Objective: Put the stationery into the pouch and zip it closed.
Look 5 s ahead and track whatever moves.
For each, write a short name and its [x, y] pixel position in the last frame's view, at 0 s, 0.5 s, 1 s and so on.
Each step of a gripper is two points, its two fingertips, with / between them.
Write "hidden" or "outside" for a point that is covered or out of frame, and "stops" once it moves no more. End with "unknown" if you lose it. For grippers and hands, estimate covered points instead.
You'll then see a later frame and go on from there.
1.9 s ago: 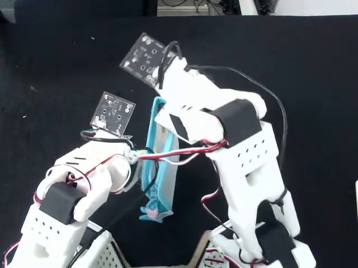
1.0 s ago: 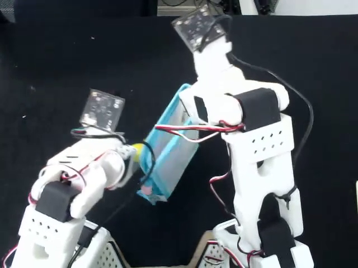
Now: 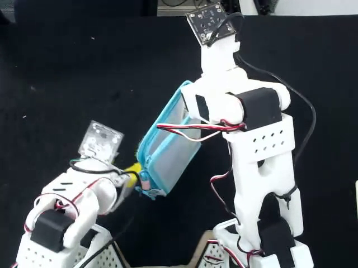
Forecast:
blue-trimmed mesh zipper pouch: [171, 139] [173, 147] [176, 154] [175, 162] [158, 164] [133, 150] [131, 145] [131, 142] [129, 143] [124, 143] [116, 139]
left gripper: [121, 151]/[143, 162] [118, 138]/[142, 149] [114, 124]/[141, 135] [108, 110]/[137, 120] [89, 94]/[119, 99] [69, 96]/[100, 97] [83, 116]/[118, 121] [95, 131]/[132, 137] [103, 129]/[123, 131] [111, 128]/[116, 130] [104, 121]/[108, 123]
right gripper: [188, 107]/[192, 105] [181, 109]/[186, 105] [174, 110]/[179, 105] [164, 114]/[170, 107] [144, 119]/[147, 112] [124, 107]/[128, 102] [123, 103]/[127, 99] [123, 101]/[128, 97] [122, 102]/[132, 95] [133, 118]/[155, 100] [143, 169]/[160, 134]

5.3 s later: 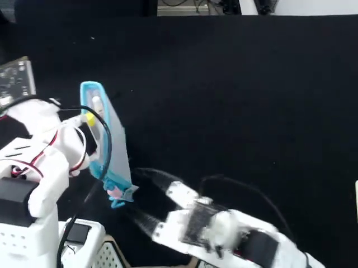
blue-trimmed mesh zipper pouch: [107, 136] [97, 132] [95, 131] [97, 126] [99, 129] [102, 131] [104, 132] [109, 134] stops
left gripper: [91, 113]/[95, 114] [69, 108]/[73, 108] [71, 108]/[75, 109] [78, 108]/[83, 109] [79, 110]/[83, 111] [83, 111]/[88, 112] [88, 111]/[93, 112] [80, 102]/[102, 94] [63, 123]/[93, 113] [76, 146]/[110, 145] [103, 150]/[132, 159]
right gripper: [124, 207]/[132, 170] [106, 210]/[118, 180] [106, 204]/[112, 170] [109, 188]/[125, 160] [122, 175]/[132, 159] [134, 162]/[139, 152] [134, 149]/[137, 137] [128, 142]/[134, 131] [126, 139]/[133, 128] stops

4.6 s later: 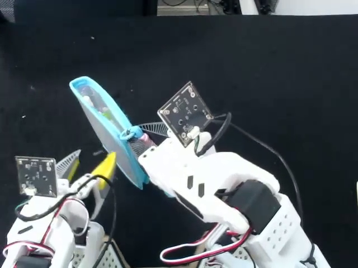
blue-trimmed mesh zipper pouch: [110, 131] [110, 132] [110, 130] [110, 128] [108, 125] [105, 122] [117, 119] [115, 114] [111, 115] [110, 119] [109, 117]
left gripper: [81, 150]/[115, 152] [109, 150]/[136, 161] [116, 152]/[141, 165] [109, 154]/[136, 166] [108, 150]/[129, 160] [111, 142]/[119, 149] [102, 141]/[117, 146] [102, 131]/[115, 141] [102, 135]/[111, 141] [102, 141]/[109, 147] [103, 140]/[109, 146]
right gripper: [127, 138]/[134, 126] [127, 138]/[134, 126] [127, 138]/[134, 126] [127, 137]/[134, 126] [124, 140]/[131, 129] [120, 144]/[127, 133] [117, 143]/[125, 133] [116, 143]/[124, 133] [122, 135]/[129, 125] [128, 125]/[134, 114] [134, 111]/[140, 100]

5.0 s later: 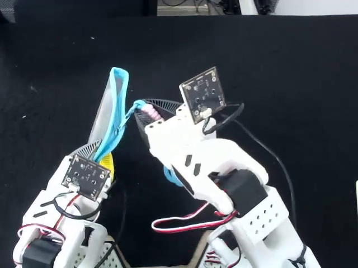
right gripper: [134, 111]/[140, 100] [129, 128]/[136, 119] [125, 143]/[140, 119] [117, 146]/[139, 118] [109, 145]/[128, 118] [112, 142]/[122, 127] [118, 137]/[129, 118] [118, 137]/[127, 116] [123, 127]/[134, 109] [123, 132]/[140, 106] [129, 122]/[148, 96]

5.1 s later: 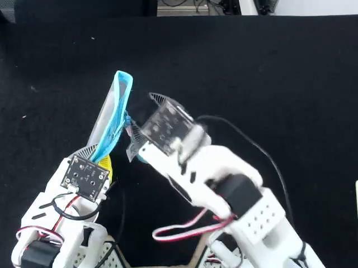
right gripper: [130, 119]/[149, 93] [122, 141]/[136, 110] [115, 142]/[127, 104] [115, 137]/[124, 110] [115, 132]/[121, 116] [120, 126]/[125, 115] [128, 120]/[133, 110] [128, 122]/[137, 106] [117, 139]/[134, 105] [117, 131]/[129, 108] [123, 120]/[127, 112]

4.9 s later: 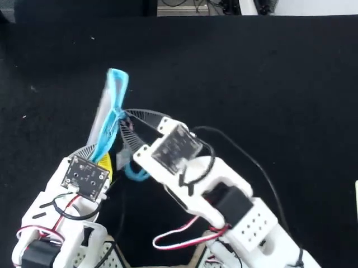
blue-trimmed mesh zipper pouch: [107, 118] [115, 126] [122, 133] [124, 134] [124, 135] [125, 135] [124, 134] [125, 135] [125, 136] [120, 139] [115, 140]
left gripper: [101, 143]/[107, 148] [111, 152]/[116, 156] [116, 155]/[121, 160] [118, 156]/[123, 161] [119, 155]/[124, 161] [120, 155]/[125, 161] [119, 155]/[124, 161] [120, 155]/[125, 161] [121, 154]/[126, 159] [120, 154]/[125, 159] [117, 154]/[123, 157]
right gripper: [120, 119]/[124, 111] [138, 123]/[140, 117] [148, 138]/[163, 111] [139, 165]/[147, 133] [142, 160]/[144, 143] [147, 161]/[148, 143] [147, 159]/[150, 140] [150, 156]/[154, 134] [157, 143]/[162, 127] [162, 130]/[167, 114] [157, 130]/[162, 114]

